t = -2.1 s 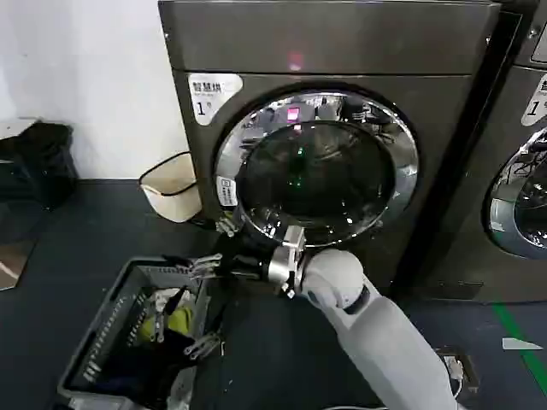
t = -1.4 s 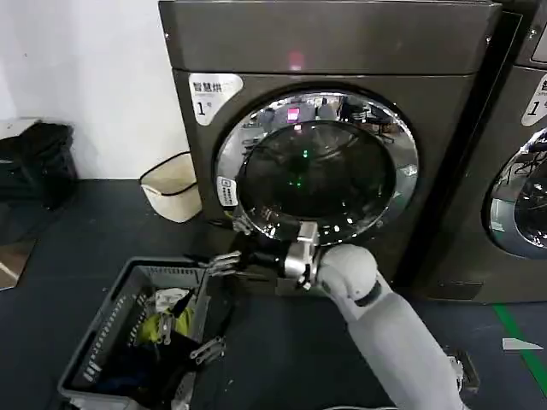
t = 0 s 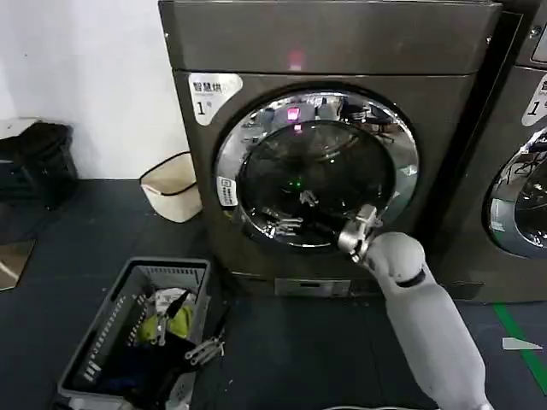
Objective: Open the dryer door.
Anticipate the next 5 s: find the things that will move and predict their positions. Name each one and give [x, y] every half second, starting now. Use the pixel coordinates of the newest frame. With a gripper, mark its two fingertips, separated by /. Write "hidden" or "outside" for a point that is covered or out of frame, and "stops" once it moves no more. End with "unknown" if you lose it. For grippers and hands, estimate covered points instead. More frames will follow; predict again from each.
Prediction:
round chrome-rimmed dryer door: [316, 168] [316, 168] [316, 168] [316, 168] [316, 170] [315, 176] [316, 188] [323, 203] [330, 217] [338, 226] [354, 237]
left gripper: [188, 290]/[229, 306] [189, 290]/[230, 307] [187, 290]/[228, 303] [185, 290]/[226, 304] [173, 287]/[215, 298] [154, 277]/[193, 283] [157, 262]/[190, 270] [180, 246]/[207, 257] [203, 229]/[224, 243] [249, 220]/[267, 239] [297, 235]/[312, 264]
right gripper: [285, 189]/[256, 217] [269, 187]/[244, 213] [251, 190]/[228, 214] [241, 189]/[219, 213] [236, 194]/[214, 218] [239, 211]/[219, 238] [254, 231]/[240, 264] [285, 250]/[277, 289] [315, 269]/[314, 313] [409, 253]/[397, 290] outside

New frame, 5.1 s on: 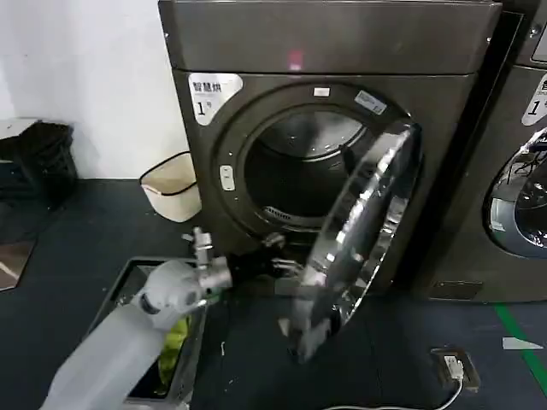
round chrome-rimmed dryer door: [357, 239] [417, 262] [469, 268] [492, 256] [504, 238] [505, 227] stops
left gripper: [306, 239]/[321, 270] [359, 250]/[376, 286] [414, 255]/[433, 296] [442, 244]/[465, 283] [453, 224]/[480, 257] [451, 216]/[480, 250] [375, 229]/[401, 264] [278, 248]/[302, 280] [201, 264]/[219, 296] [140, 280]/[147, 313] [102, 290]/[103, 325]

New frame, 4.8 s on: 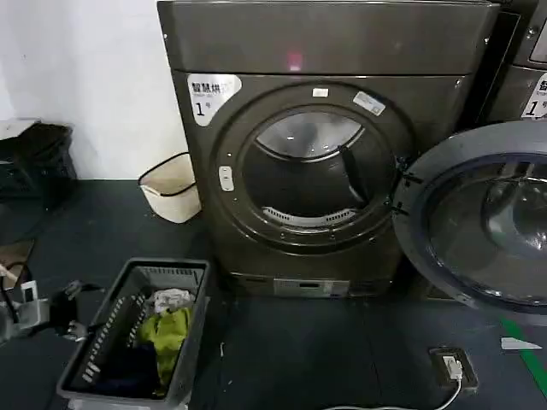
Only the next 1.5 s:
left gripper: [103, 289]/[104, 324] [100, 291]/[100, 328] [97, 293]/[96, 332] [96, 294]/[94, 335]

